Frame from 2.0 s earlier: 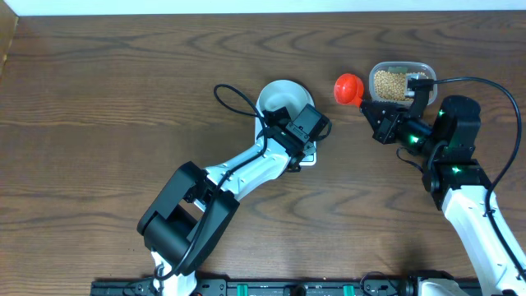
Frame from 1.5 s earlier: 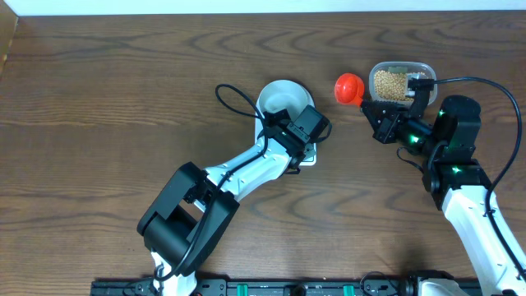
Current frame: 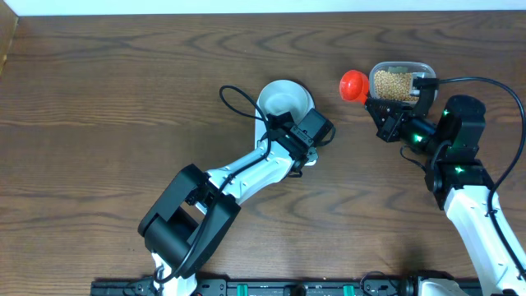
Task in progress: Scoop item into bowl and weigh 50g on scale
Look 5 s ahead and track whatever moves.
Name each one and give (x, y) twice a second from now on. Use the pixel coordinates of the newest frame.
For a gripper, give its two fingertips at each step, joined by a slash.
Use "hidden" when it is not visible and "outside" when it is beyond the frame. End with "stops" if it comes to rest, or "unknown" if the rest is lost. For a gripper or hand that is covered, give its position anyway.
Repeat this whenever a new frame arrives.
robot's left gripper: (293, 152)/(294, 152) (293, 151)/(294, 151) (292, 150)/(293, 150) (292, 150)/(293, 149) (291, 149)/(293, 149) (292, 149)/(293, 148) (290, 152)/(291, 152) (283, 152)/(285, 151) (240, 143)/(241, 143) (208, 146)/(209, 146) (266, 144)/(267, 143)

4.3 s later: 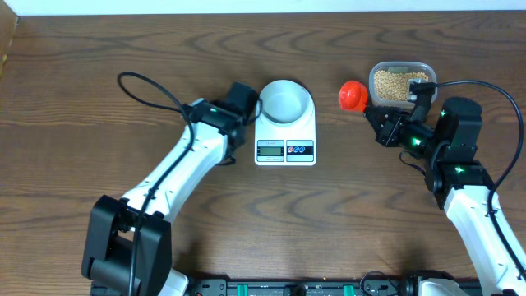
robot's left gripper: (212, 147)/(213, 146) (234, 140)/(235, 139) (286, 152)/(287, 151) (290, 150)/(291, 150) stops

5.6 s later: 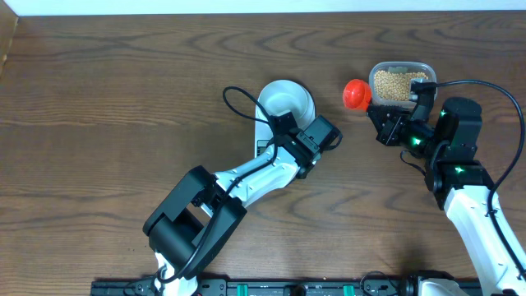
red plastic scoop: (358, 96) (358, 96) (360, 96) (360, 95) (364, 96) (373, 97) (375, 100) (374, 101) (375, 99) (376, 95) (376, 94)
robot's left gripper: (293, 149)/(294, 148) (290, 146)/(291, 146) (285, 153)/(287, 152) (275, 148)/(276, 148) (207, 135)/(208, 134) (147, 136)/(158, 131) (131, 141)/(171, 123) (149, 132)/(191, 125) (204, 129)/(234, 151) (209, 127)/(236, 156) (217, 117)/(244, 148)
robot's right gripper: (369, 108)/(369, 108) (369, 108)/(369, 108) (370, 108)/(370, 108) (370, 108)/(370, 108) (373, 110)/(373, 110) (386, 108)/(386, 108) (384, 112)/(384, 112) (383, 113)/(383, 113) (384, 111)/(384, 111) (385, 106)/(385, 106) (385, 106)/(385, 106)

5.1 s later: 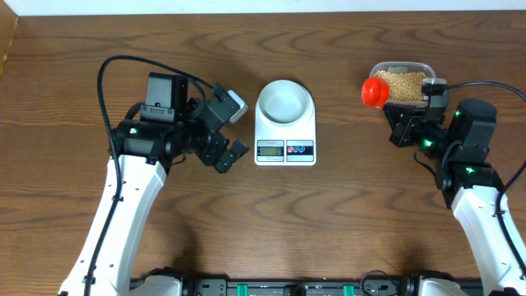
red plastic scoop: (376, 94) (376, 94) (376, 94) (377, 94) (377, 94) (377, 94) (378, 94) (381, 96) (413, 78) (428, 73) (428, 81)
robot's left gripper: (220, 117)/(247, 149) (226, 118)/(252, 150) (226, 121)/(251, 153) (226, 121)/(251, 153) (226, 118)/(252, 150) (234, 122)/(257, 152) (234, 115)/(257, 146) stops
robot's right gripper: (385, 106)/(385, 106) (385, 107)/(385, 107) (385, 106)/(385, 106) (386, 106)/(386, 106) (386, 106)/(386, 106) (386, 106)/(386, 106) (386, 106)/(386, 106) (387, 110)/(387, 110) (422, 86)/(422, 86) (444, 69)/(444, 69) (435, 82)/(435, 82)

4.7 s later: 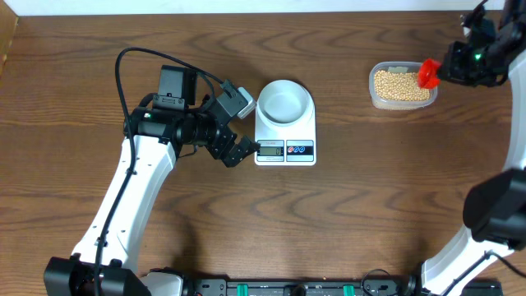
red plastic scoop: (430, 74) (427, 86) (425, 82) (423, 81) (421, 88) (418, 89) (416, 89) (409, 87) (409, 85) (409, 82) (412, 73)
robot's right gripper: (439, 73)/(439, 73) (437, 83)/(437, 83) (422, 74)/(422, 74) (423, 76)/(423, 76) (417, 85)/(417, 85) (414, 85)/(414, 85) (414, 84)/(414, 84) (408, 84)/(408, 84) (414, 83)/(414, 83) (419, 79)/(419, 79) (429, 72)/(429, 72)

